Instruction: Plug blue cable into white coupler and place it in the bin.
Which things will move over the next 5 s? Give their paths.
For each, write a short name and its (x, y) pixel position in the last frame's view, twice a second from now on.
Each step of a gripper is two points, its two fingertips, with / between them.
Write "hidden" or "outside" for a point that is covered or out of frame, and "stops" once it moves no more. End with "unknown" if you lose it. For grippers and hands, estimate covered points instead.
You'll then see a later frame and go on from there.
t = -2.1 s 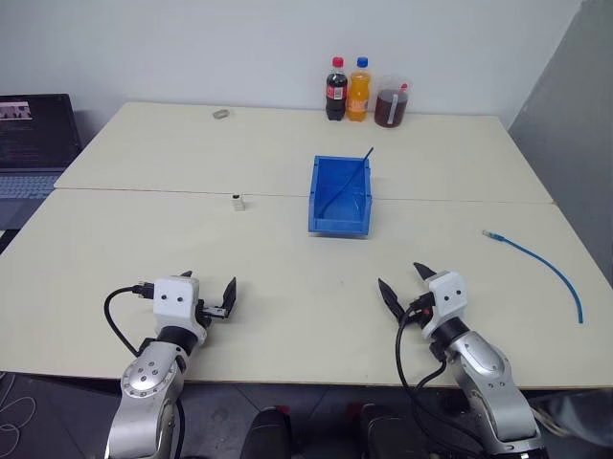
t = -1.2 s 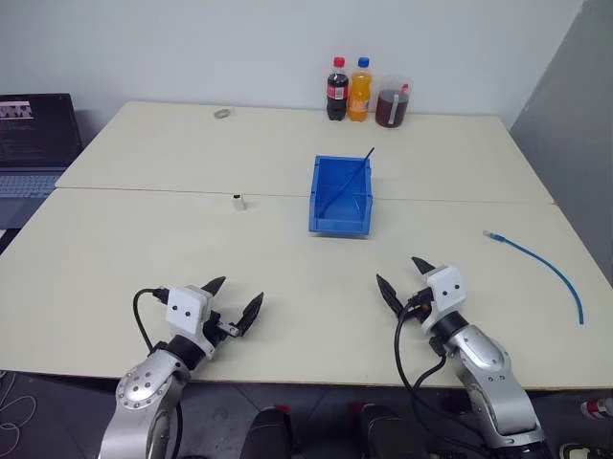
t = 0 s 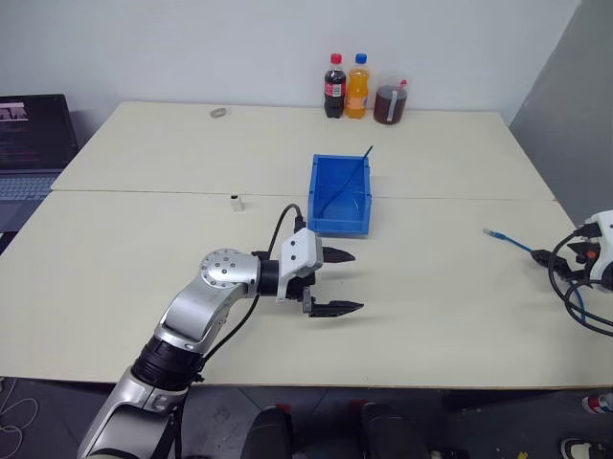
blue ethernet cable: (544, 263) (540, 264) (527, 262) (461, 255) (347, 268) (347, 274) (347, 274) (346, 279) (372, 245) (396, 224) (403, 228)
left gripper: (355, 258)/(364, 305) (356, 259)/(364, 306) (342, 269)/(350, 316) (277, 306)/(286, 349) (241, 287)/(255, 323) (253, 278)/(268, 312) (285, 271)/(297, 299) (292, 284)/(297, 296) (308, 263)/(312, 270) (320, 249)/(324, 256) (324, 253)/(327, 260)
right gripper: (530, 252)/(566, 245) (535, 266)/(556, 260) (532, 270)/(539, 266) (465, 256)/(468, 252) (354, 272)/(356, 263) (356, 300)/(360, 269) (350, 319)/(359, 281) (350, 311)/(361, 272) (339, 300)/(356, 269) (324, 281)/(345, 260) (316, 261)/(334, 248)

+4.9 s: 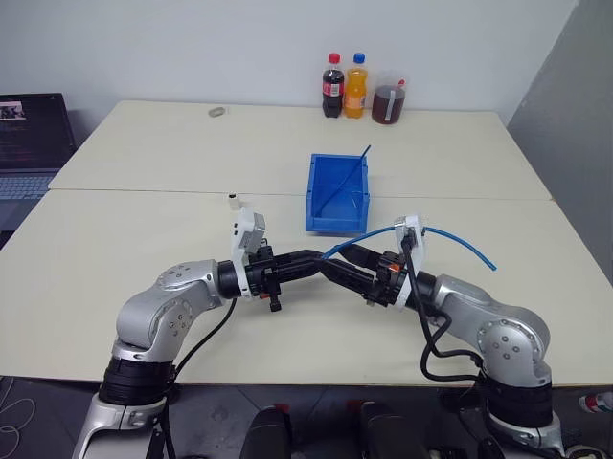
left gripper: (324, 252)/(327, 260) (326, 255)/(330, 261) (324, 257)/(330, 267) (304, 264)/(316, 283) (251, 257)/(278, 280) (212, 219)/(252, 226) (221, 204)/(259, 207) (225, 198)/(259, 200) (228, 199)/(250, 201) (229, 200)/(242, 201) (240, 215)/(252, 218)
right gripper: (314, 262)/(336, 248) (322, 257)/(329, 248) (324, 255)/(329, 249) (316, 260)/(321, 255) (317, 257)/(322, 251) (316, 254)/(321, 248) (316, 251)/(321, 246) (316, 251)/(321, 245) (316, 251)/(321, 245) (316, 251)/(321, 245) (321, 255)/(326, 250)

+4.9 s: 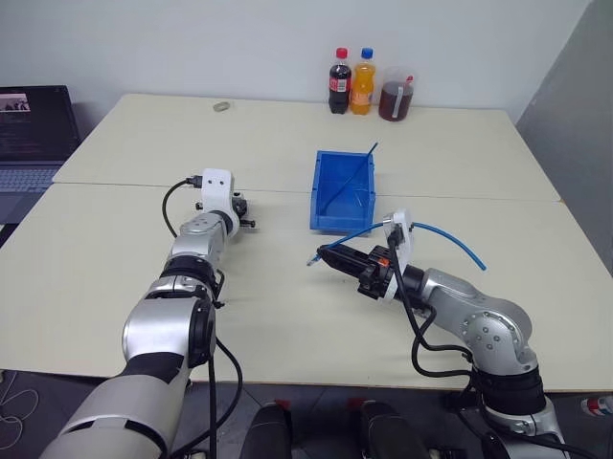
blue ethernet cable: (396, 225) (426, 241) (423, 249) (391, 249) (381, 251) (372, 249) (362, 247) (360, 251) (368, 251) (428, 154) (382, 132)
white coupler: hidden (281, 268) (311, 296) (317, 300) (316, 301) (315, 302) (313, 304) (312, 308) (313, 309) (341, 210) (330, 188)
left gripper: (230, 203)/(243, 204) (279, 263)/(287, 276) (311, 290)/(315, 307) (317, 294)/(321, 311) (316, 294)/(320, 311) (314, 295)/(319, 312) (312, 296)/(317, 314) (310, 300)/(315, 317) (306, 295)/(306, 330) (284, 217)/(306, 251) (284, 187)/(311, 219)
right gripper: (316, 251)/(321, 246) (341, 271)/(346, 265) (339, 281)/(343, 274) (320, 287)/(322, 278) (317, 290)/(319, 282) (315, 294)/(316, 286) (310, 297)/(312, 290) (309, 301)/(311, 294) (312, 299)/(314, 291) (350, 198)/(353, 191) (338, 172)/(345, 160)

